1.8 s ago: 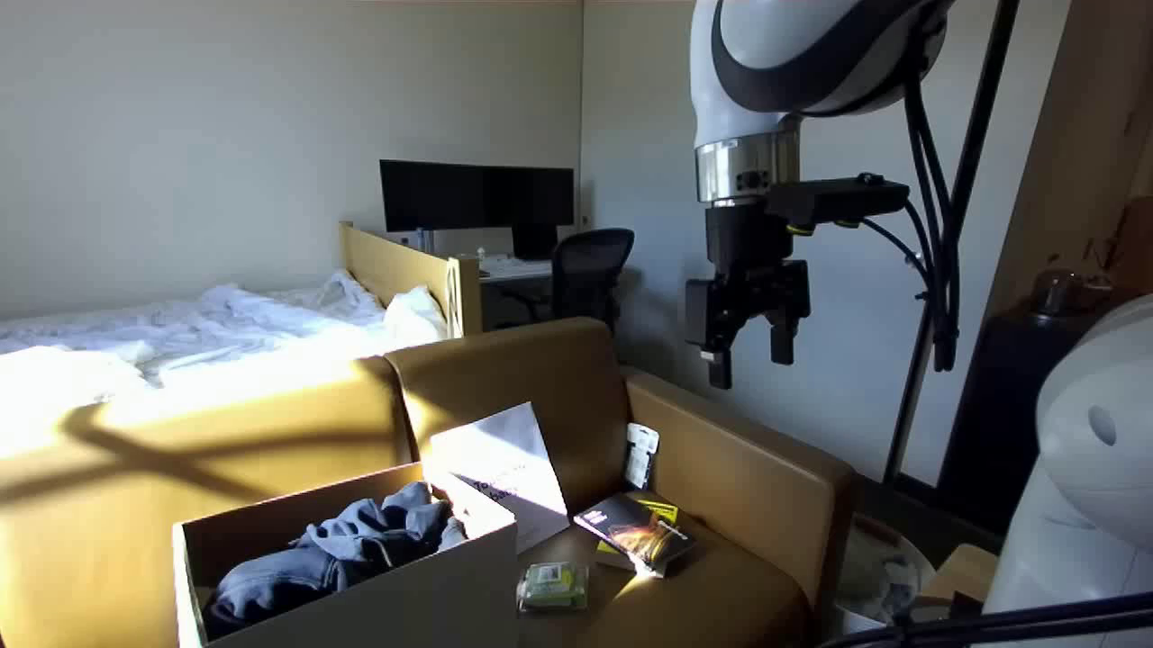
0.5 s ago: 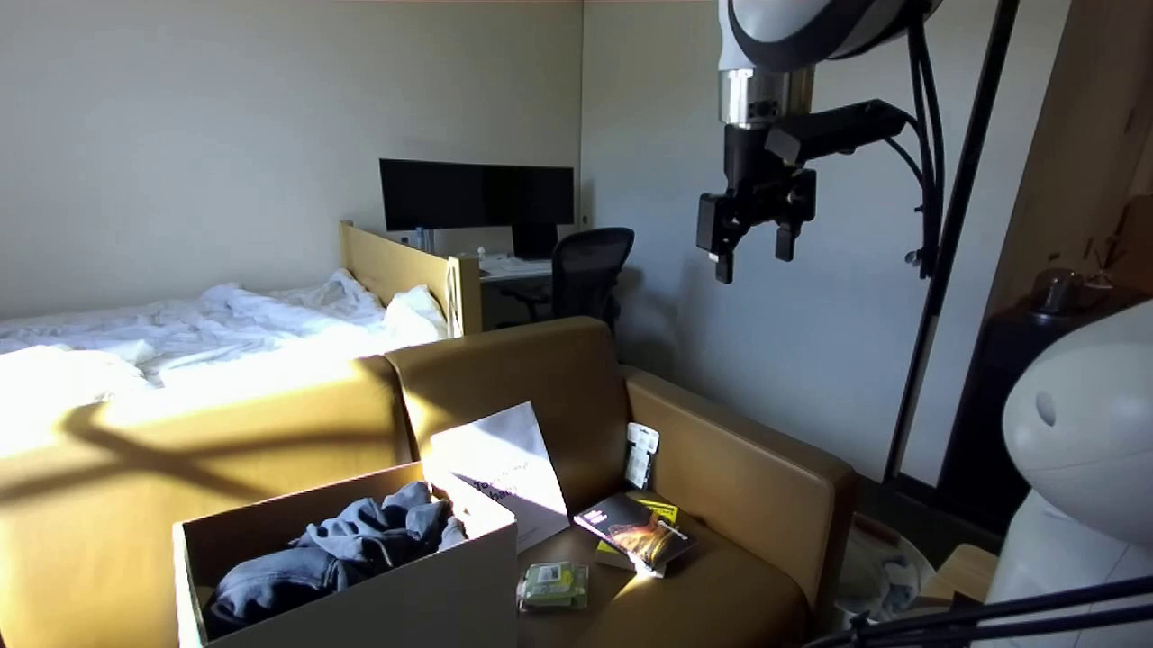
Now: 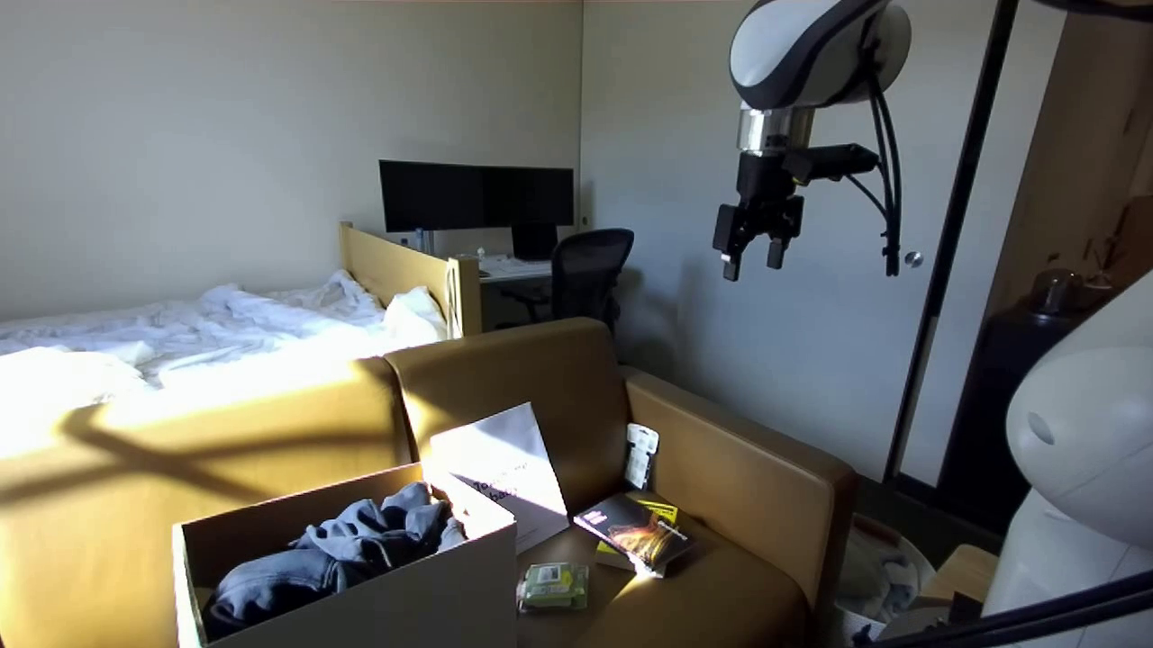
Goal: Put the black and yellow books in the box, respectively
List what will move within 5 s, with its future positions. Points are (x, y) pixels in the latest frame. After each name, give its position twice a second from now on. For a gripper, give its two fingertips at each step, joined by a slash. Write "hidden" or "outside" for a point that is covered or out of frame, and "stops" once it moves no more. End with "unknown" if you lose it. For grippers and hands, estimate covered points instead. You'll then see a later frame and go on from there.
gripper: (773, 269)/(733, 280) (718, 332)/(685, 354) (711, 340)/(679, 363) (636, 354)/(599, 375) (637, 421)/(606, 449) (606, 444)/(580, 475) (612, 474)/(590, 510) (601, 470)/(578, 506) (599, 497)/(579, 536) (622, 482)/(601, 519) (609, 483)/(587, 519)

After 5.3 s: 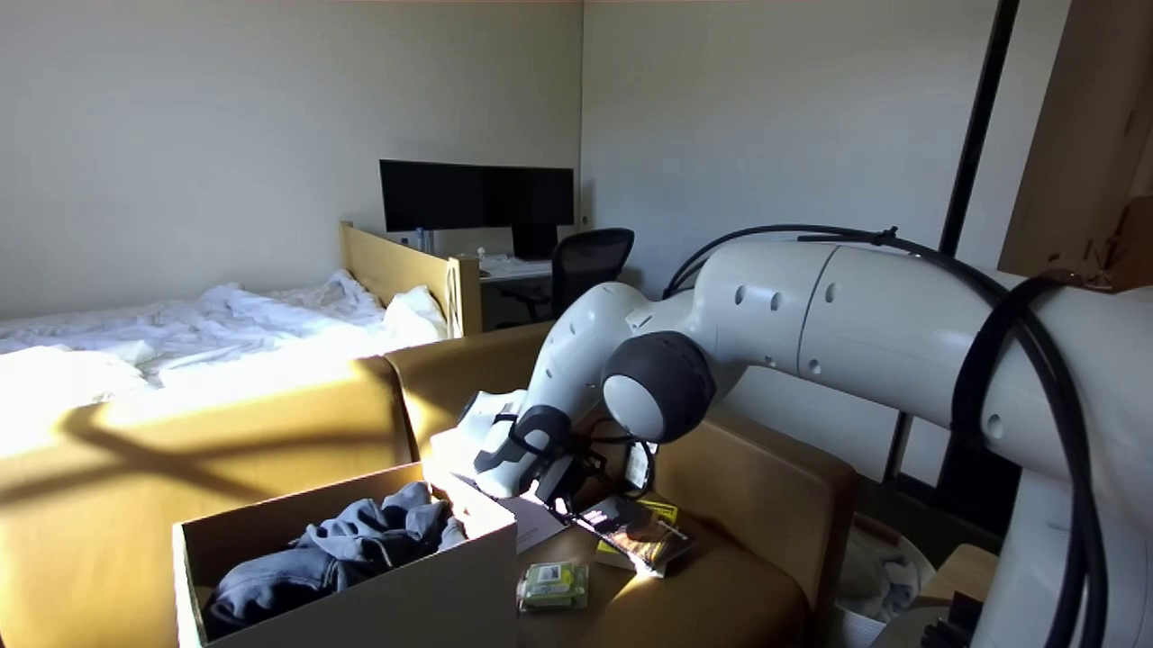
black book: (631, 529) (631, 529) (631, 530) (631, 538) (631, 538) (630, 538) (628, 547) stops
gripper: (612, 482)/(590, 519) (625, 485)/(608, 527) (626, 477)/(619, 516) (608, 507)/(613, 546) (593, 500)/(611, 533) (557, 502)/(584, 528) (593, 494)/(615, 527) (628, 509)/(636, 553) (634, 489)/(641, 535) (607, 522)/(627, 565) (603, 530)/(611, 573)

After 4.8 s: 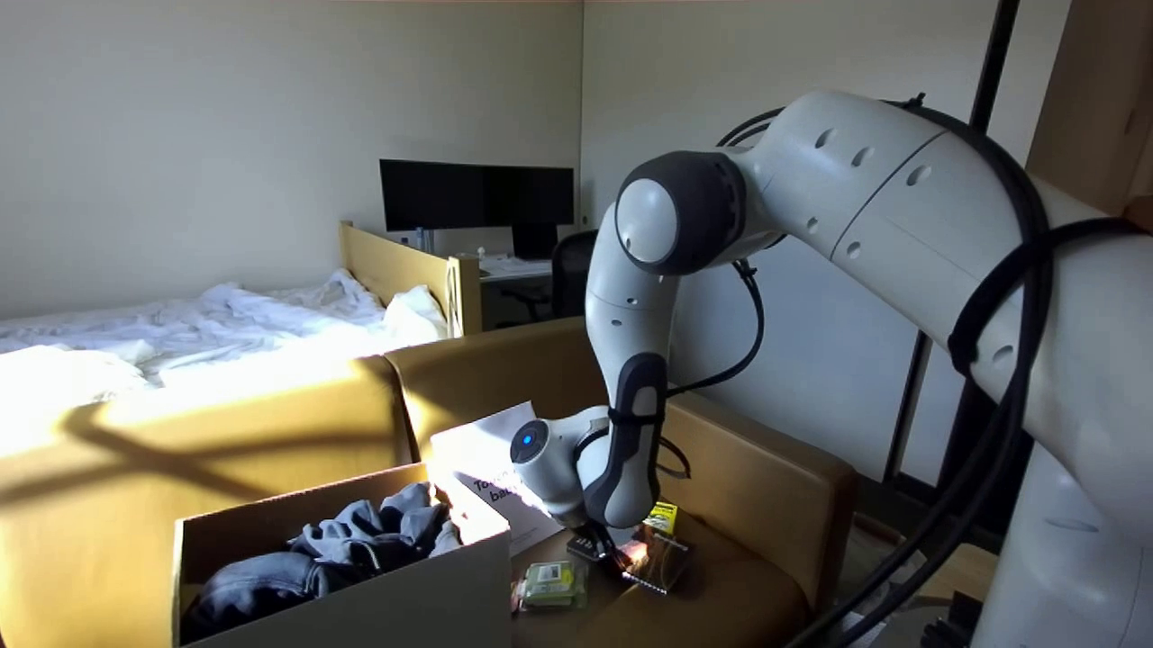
gripper: (606, 528)/(620, 570) (606, 547)/(606, 592) (631, 537)/(621, 581) (650, 532)/(644, 556) (654, 541)/(654, 542) (667, 532)/(664, 545) (675, 520)/(673, 553) (656, 520)/(662, 561) (601, 498)/(608, 538) (584, 487)/(592, 526) (605, 528)/(615, 569)

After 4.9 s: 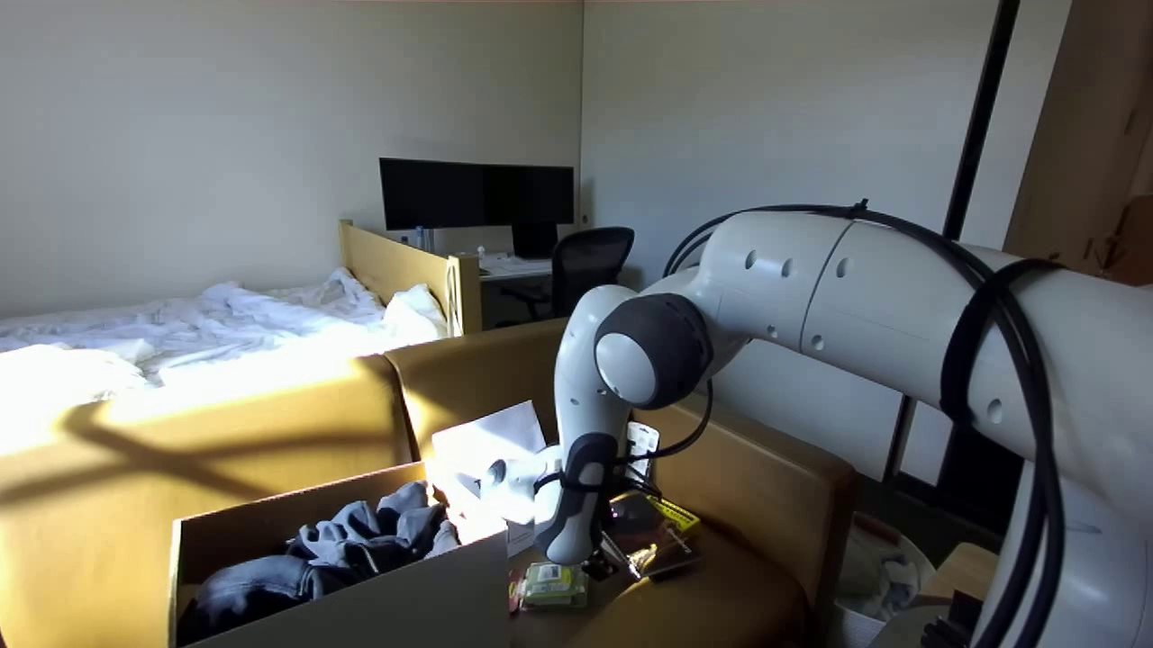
black book: (645, 536) (646, 536) (646, 536) (647, 536) (647, 536) (647, 536) (645, 533) (643, 527) (643, 524) (652, 519) (676, 497)
gripper: (604, 529)/(614, 569) (598, 503)/(612, 546) (636, 512)/(654, 557) (640, 528)/(659, 573) (644, 530)/(660, 576) (635, 528)/(647, 573) (635, 523)/(645, 570) (647, 526)/(654, 556) (653, 535)/(654, 543) (663, 529)/(664, 535) (692, 507)/(692, 512)

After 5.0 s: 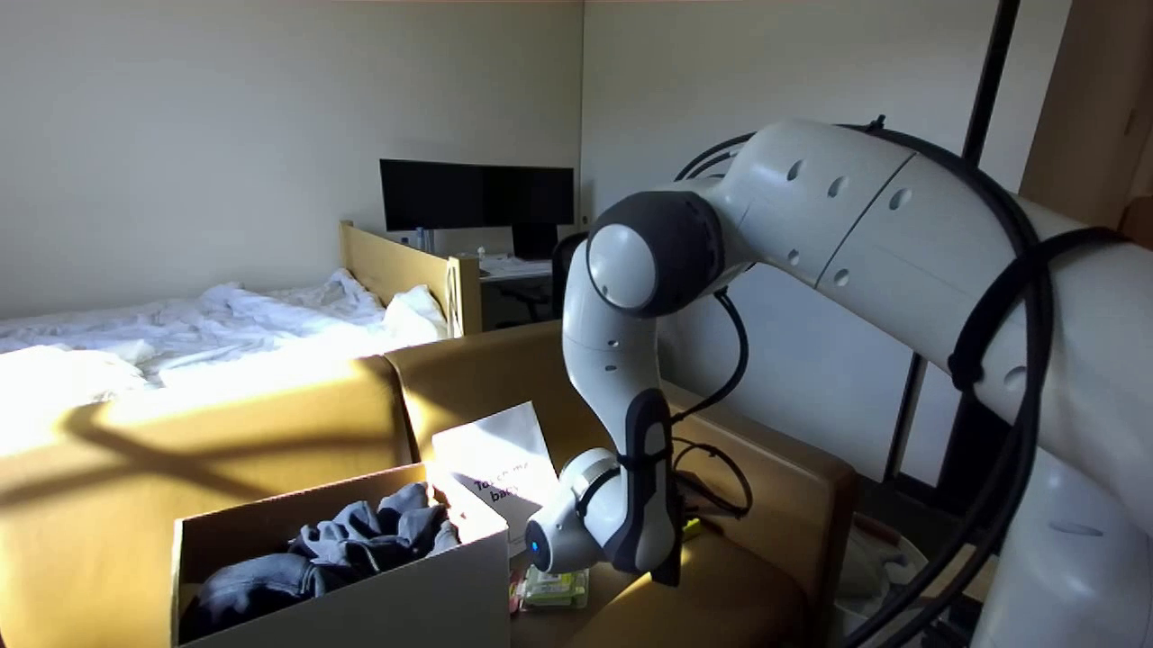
black book: (676, 497) (672, 441) (607, 379) (469, 401) (417, 469) (405, 509) (375, 535) (366, 542) (357, 549) stops
gripper: (692, 507)/(692, 512) (684, 454)/(682, 459) (610, 396)/(610, 402) (465, 432)/(467, 438) (414, 469)/(415, 474) (393, 520)/(393, 527) (385, 569)/(383, 576) (394, 559)/(382, 584) (426, 495)/(396, 555) (570, 398)/(552, 459) (614, 369)/(608, 418)

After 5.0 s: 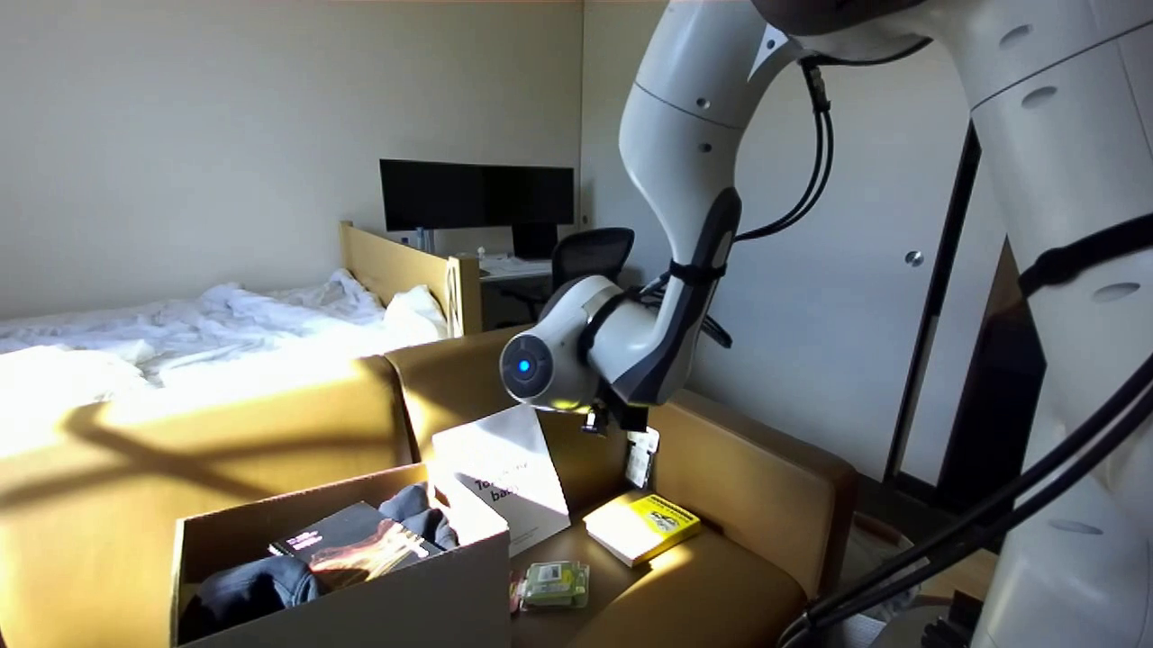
gripper: (614, 369)/(608, 418) (604, 350)/(606, 391) (578, 418)/(576, 460) (573, 433)/(568, 475) (586, 481)/(570, 520) (598, 485)/(573, 513) (643, 486)/(614, 501) (613, 533)/(579, 533) (602, 457)/(570, 443) (589, 402)/(550, 398) (555, 442)/(513, 456)

